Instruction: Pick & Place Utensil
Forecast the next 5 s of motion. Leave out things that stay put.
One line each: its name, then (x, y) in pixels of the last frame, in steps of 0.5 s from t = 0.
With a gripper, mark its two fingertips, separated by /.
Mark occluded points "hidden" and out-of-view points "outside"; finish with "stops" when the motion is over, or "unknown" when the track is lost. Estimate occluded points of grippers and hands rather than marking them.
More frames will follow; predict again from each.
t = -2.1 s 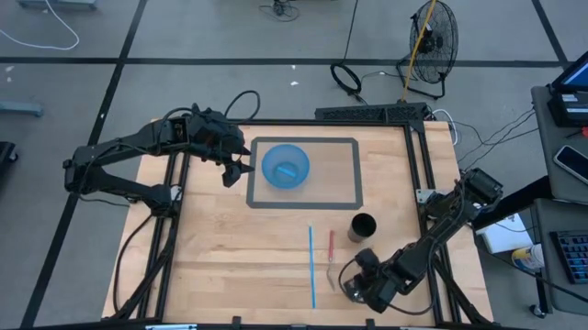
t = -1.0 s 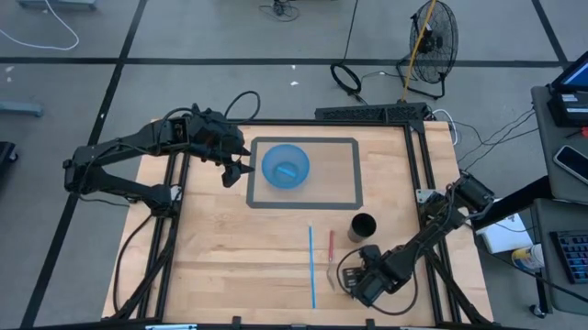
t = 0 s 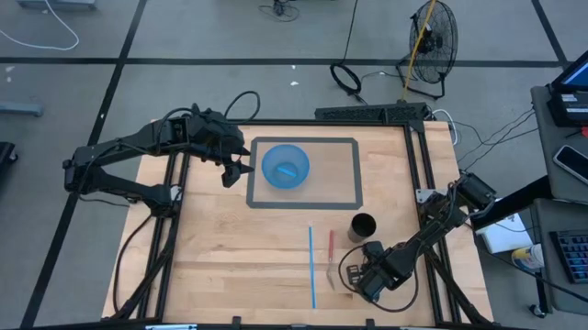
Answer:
orange-handled spoon: hidden hidden hidden hidden (381, 261) (383, 257) (389, 245) (390, 233) (390, 221) (385, 205) (376, 188)
robot's left gripper: (250, 155)/(254, 169) (250, 154)/(254, 169) (250, 154)/(254, 169) (250, 154)/(254, 169) (251, 154)/(255, 168) (253, 152)/(257, 166) (253, 151)/(258, 165) (258, 147)/(263, 160) (264, 140)/(269, 153) (282, 148)/(286, 160) (298, 150)/(302, 162)
robot's right gripper: (374, 273)/(377, 273) (378, 274)/(380, 274) (379, 272)/(381, 272) (382, 269)/(384, 268) (383, 269)/(385, 268) (385, 262)/(386, 262) (389, 249)/(390, 249) (394, 236)/(395, 236) (391, 223)/(392, 222) (386, 207)/(387, 207) (372, 193)/(373, 192)

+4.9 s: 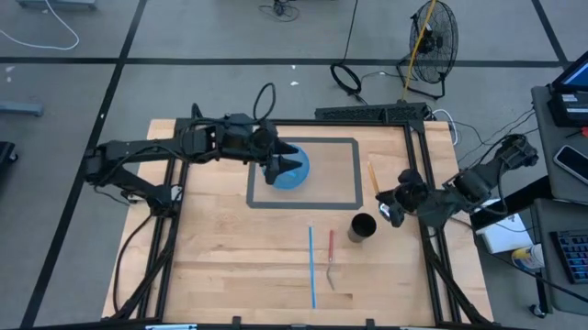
orange-handled spoon: (379, 191) (367, 180) (355, 177) (345, 177) (343, 176) (337, 177) (334, 177) stops
robot's left gripper: (298, 151)/(301, 163) (299, 150)/(302, 162) (304, 145)/(306, 158) (323, 161)/(320, 175) (338, 167)/(334, 180) (339, 164)/(336, 178) (338, 168)/(337, 175) (337, 170)/(337, 174) stops
robot's right gripper: (376, 195)/(376, 195) (363, 182)/(364, 181) (352, 182)/(352, 180) (340, 180)/(341, 179) (341, 179)/(341, 178) (333, 179)/(334, 177) (332, 179)/(332, 178) (332, 179)/(332, 178) (332, 180)/(333, 178) stops

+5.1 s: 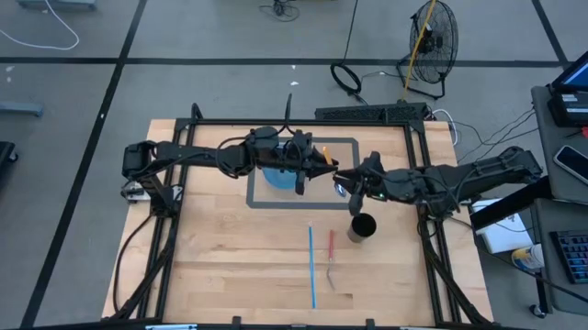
orange-handled spoon: (334, 172) (334, 171) (331, 161) (313, 147) (297, 147) (285, 151) (280, 155) stops
robot's left gripper: (337, 166)/(337, 169) (337, 165)/(336, 168) (333, 153)/(333, 156) (317, 139)/(317, 141) (299, 137)/(300, 139) (289, 146)/(290, 147) (284, 149)/(286, 150) (282, 146)/(284, 147) (280, 143)/(283, 144) stops
robot's right gripper: (333, 176)/(336, 172) (334, 181)/(340, 171) (337, 186)/(347, 172) (341, 188)/(351, 173) stops

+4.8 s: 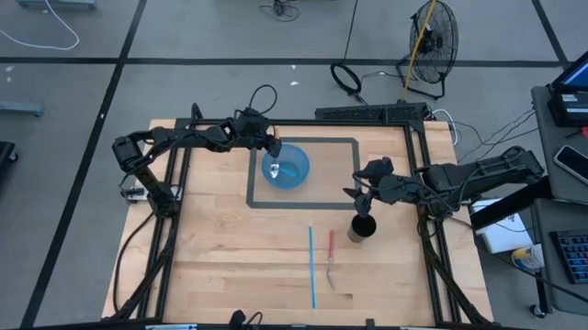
orange-handled spoon: (275, 152) (282, 158) (290, 160) stops
robot's left gripper: (278, 140)/(280, 141) (276, 140)/(280, 142) (276, 140)/(281, 144) (286, 149)/(286, 152) (286, 191)/(285, 195) (290, 207)/(290, 210) (287, 209)/(287, 211) (269, 226)/(269, 228) (268, 223)/(268, 225) (263, 215)/(263, 217) (264, 212)/(264, 214)
robot's right gripper: (343, 188)/(353, 174) (342, 189)/(351, 175) (342, 190)/(351, 176) (340, 211)/(344, 194) (352, 208)/(357, 192) (370, 206)/(374, 189) (361, 251)/(361, 232) (330, 264)/(337, 249) (318, 265)/(328, 256) (311, 271)/(319, 265) (305, 259)/(312, 255)

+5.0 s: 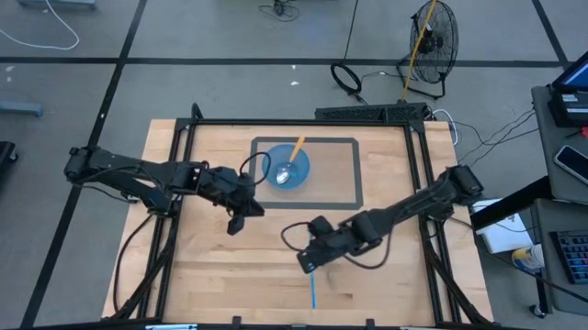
red-handled fork: (331, 260) (331, 260) (331, 260) (331, 260) (331, 260) (331, 260) (332, 259) (329, 260) (327, 261) (321, 248) (311, 226)
robot's left gripper: (264, 212)/(264, 214) (264, 207)/(264, 209) (264, 205)/(264, 208) (264, 205)/(264, 208) (264, 205)/(264, 208) (264, 204)/(264, 207) (264, 204)/(264, 207) (264, 204)/(264, 206) (265, 204)/(265, 206) (273, 207)/(272, 209) (291, 206)/(289, 214)
robot's right gripper: (305, 259)/(312, 255) (315, 255)/(322, 252) (320, 264)/(327, 263) (322, 275)/(326, 275) (332, 279)/(340, 277) (325, 276)/(335, 274) (328, 279)/(334, 277) (332, 277)/(332, 277) (331, 280)/(331, 280) (324, 277)/(324, 277) (313, 251)/(313, 251)

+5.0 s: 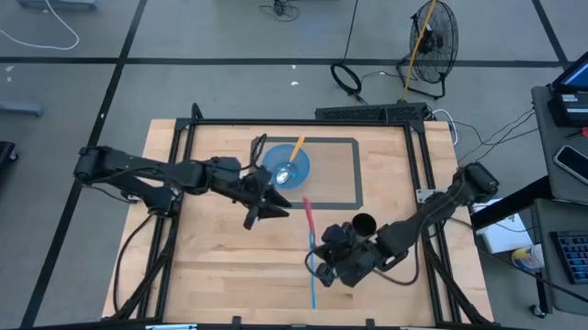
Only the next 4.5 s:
red-handled fork: (311, 226) (307, 215) (308, 210) (311, 205) (308, 204) stops
robot's left gripper: (291, 206)/(289, 214) (305, 196)/(300, 206) (300, 206)/(295, 212) (305, 185)/(302, 192) (304, 182)/(300, 188) stops
robot's right gripper: (313, 251)/(313, 251) (306, 237)/(306, 237) (309, 229)/(309, 229) (309, 228)/(310, 228) (306, 228)/(306, 228) stops

